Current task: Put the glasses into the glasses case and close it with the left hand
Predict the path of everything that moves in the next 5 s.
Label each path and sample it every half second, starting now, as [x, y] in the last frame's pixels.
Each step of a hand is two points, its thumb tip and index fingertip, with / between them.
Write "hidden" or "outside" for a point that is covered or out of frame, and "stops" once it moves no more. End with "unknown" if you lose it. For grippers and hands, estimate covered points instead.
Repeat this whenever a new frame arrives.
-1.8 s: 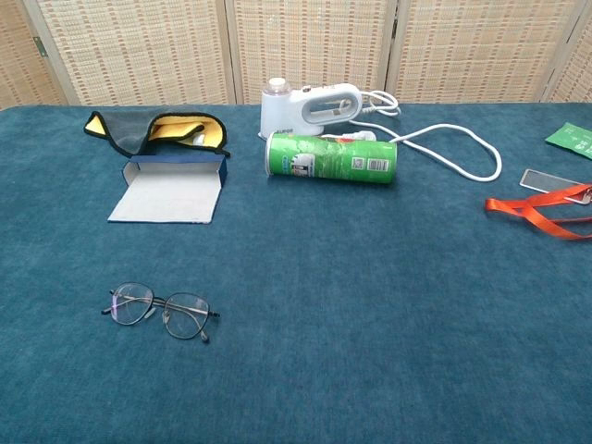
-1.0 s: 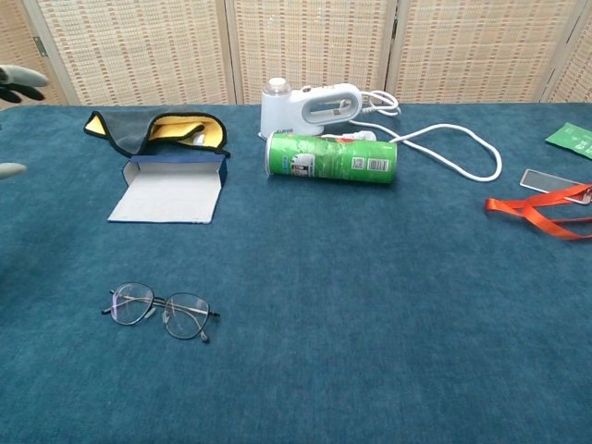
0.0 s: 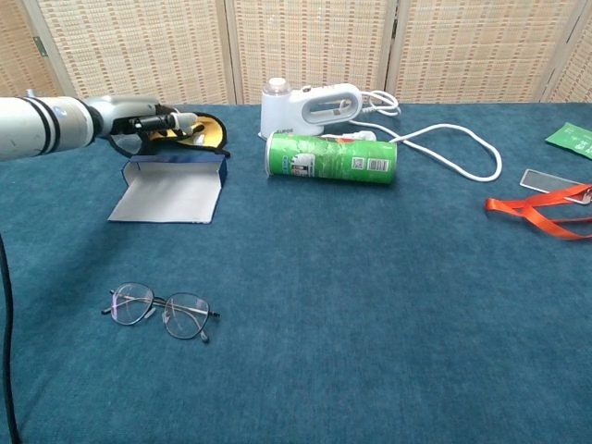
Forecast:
blue glasses case: [170, 188] [170, 188] [170, 196] [161, 208] [149, 224] stops
thin-framed round glasses: [160, 311] [160, 311] [160, 311] [160, 311] [160, 311] [160, 311] [160, 311] [160, 311] [160, 311] [154, 311] [142, 285]
left robot hand: [195, 117]/[188, 130] [212, 129]/[203, 142] [222, 149]/[213, 163] [204, 153]/[198, 171] [195, 162]/[192, 177] [144, 216]/[186, 163] [148, 272]/[189, 228] [153, 309]/[187, 273] [160, 310]/[179, 293] [155, 304]/[159, 299] [142, 281]/[144, 277]

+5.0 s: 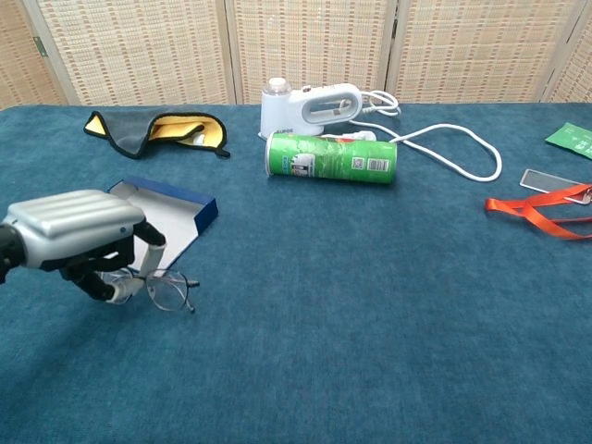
thin-framed round glasses: [142, 285] [129, 222] [151, 213] [151, 204] [153, 209] [154, 211] [154, 211] [150, 208] [144, 203] stops
left robot hand: [142, 281]/[144, 277] [130, 217]/[132, 213] [153, 208]/[155, 202] [151, 200]/[155, 193] [146, 198]/[166, 178] [136, 216]/[162, 192] [127, 231]/[154, 207] [120, 231]/[147, 207] [109, 223]/[138, 195] [106, 242]/[136, 206] [116, 262]/[144, 223]

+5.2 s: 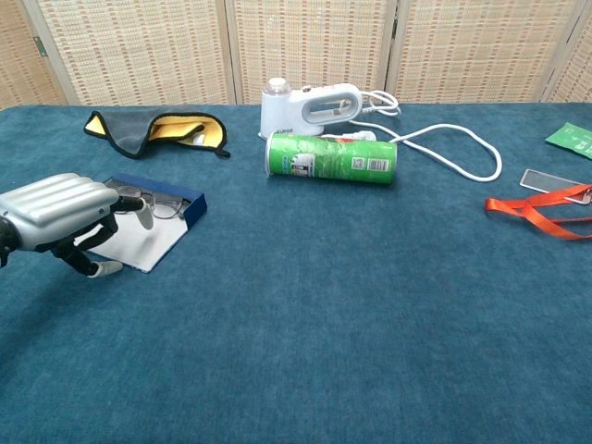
blue glasses case: [139, 220] [139, 219] [142, 214] [149, 198] [154, 184] [154, 182] [153, 181] [133, 198] [102, 224] [105, 222] [110, 216]
thin-framed round glasses: [144, 203] [145, 203] [147, 198] [152, 187] [154, 178] [154, 177] [153, 179] [134, 197] [102, 224] [105, 222] [109, 218]
left robot hand: [121, 265]/[149, 228] [126, 266]/[152, 231] [130, 258]/[148, 229] [137, 233]/[147, 208] [148, 200]/[156, 175] [155, 190]/[159, 170] [153, 198]/[151, 188] [118, 221]/[113, 213] [71, 244]/[68, 235] [90, 219]/[88, 211] [115, 204]/[119, 193]

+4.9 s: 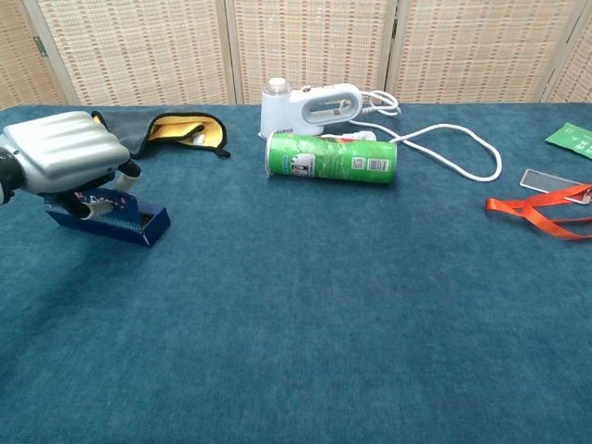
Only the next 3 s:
blue glasses case: [109, 216] [111, 212] [112, 213] [114, 212] [120, 210] stops
left robot hand: [112, 205]/[115, 194] [127, 198]/[138, 186] [114, 203]/[163, 159] [101, 222]/[146, 181] [110, 219]/[139, 183] [97, 213]/[133, 150] outside

